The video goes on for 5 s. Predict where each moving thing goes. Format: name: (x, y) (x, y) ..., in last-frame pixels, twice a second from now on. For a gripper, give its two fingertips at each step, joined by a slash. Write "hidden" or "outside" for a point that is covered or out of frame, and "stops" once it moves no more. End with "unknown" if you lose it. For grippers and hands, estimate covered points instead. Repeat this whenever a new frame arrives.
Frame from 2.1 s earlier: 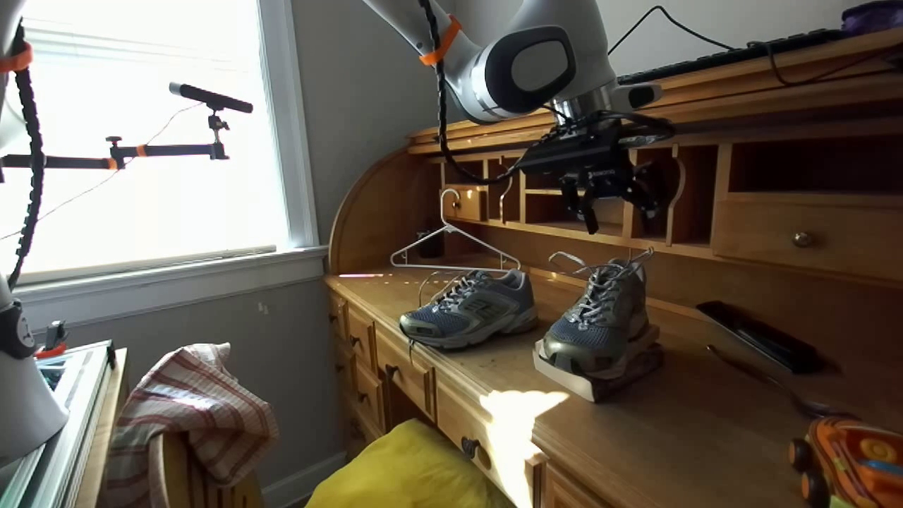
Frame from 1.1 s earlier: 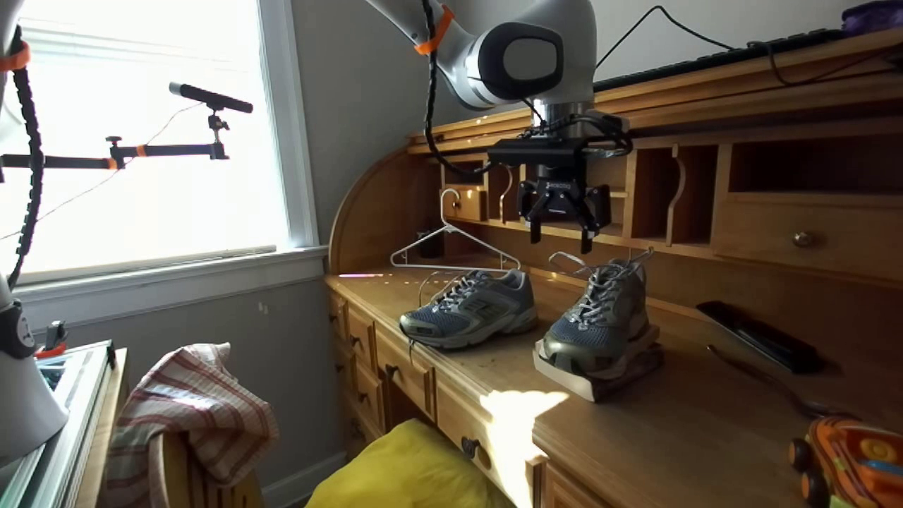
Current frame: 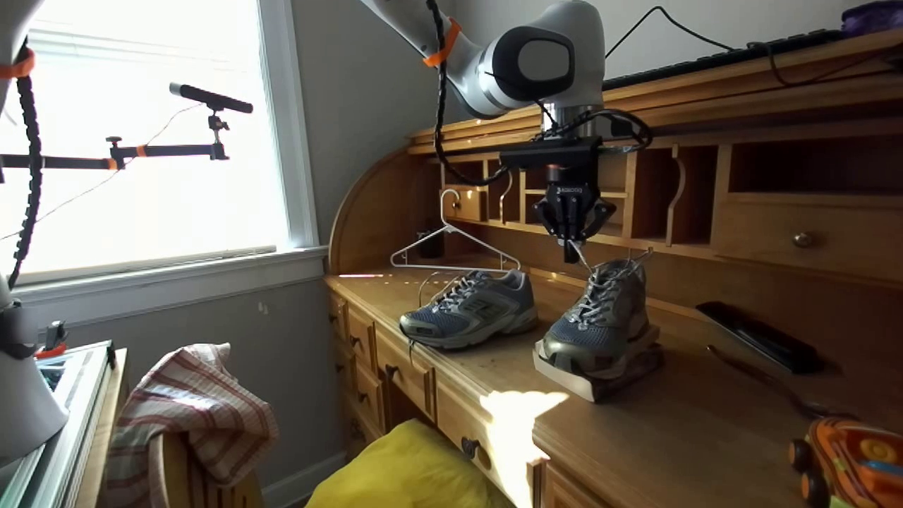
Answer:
white shoelace: (581, 258) (593, 263) (598, 264) (598, 268) (596, 267) (594, 266) stops
gripper: (574, 262)/(572, 262) (594, 253)/(592, 253) (614, 265)/(612, 265) (613, 278)/(611, 278) (617, 293)/(607, 291) (630, 282)/(597, 278) (628, 279)/(598, 276) (616, 273)/(614, 273) (616, 258)/(614, 258) (629, 257)/(600, 255) (618, 248)/(614, 248)

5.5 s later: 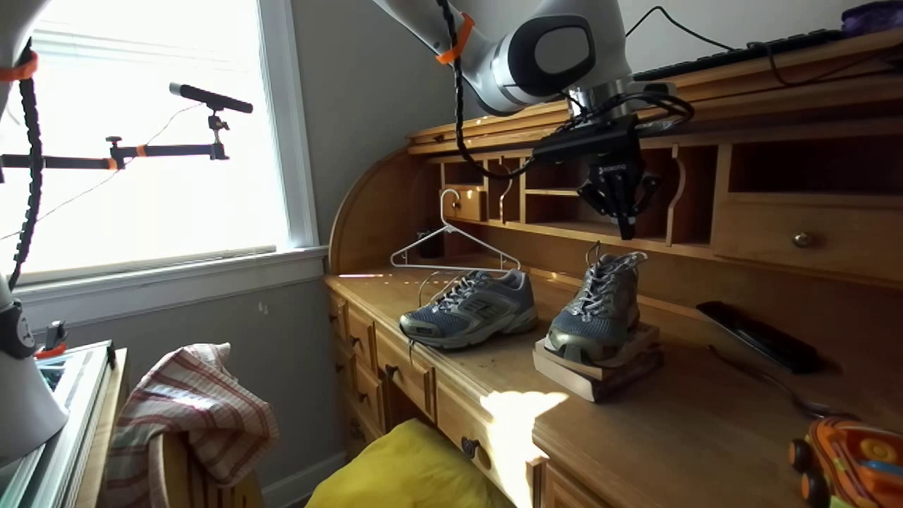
gripper: (630, 238)/(629, 238) (650, 249)/(649, 249) (660, 260)/(659, 260) (655, 263)/(655, 263) (640, 251)/(639, 251) (648, 250)/(647, 250) (644, 259)/(643, 259) (627, 261)/(627, 261) (609, 232)/(609, 232) (578, 242)/(578, 242) (590, 247)/(589, 247)

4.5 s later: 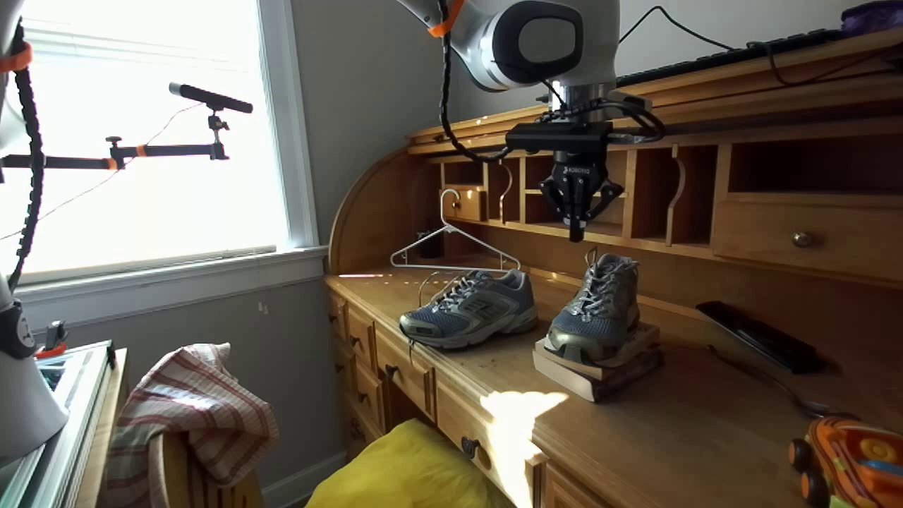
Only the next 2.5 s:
gripper: (578, 241)/(578, 241) (589, 247)/(589, 246) (598, 260)/(597, 260) (608, 259)/(607, 259) (605, 241)/(600, 241) (589, 235)/(556, 234)

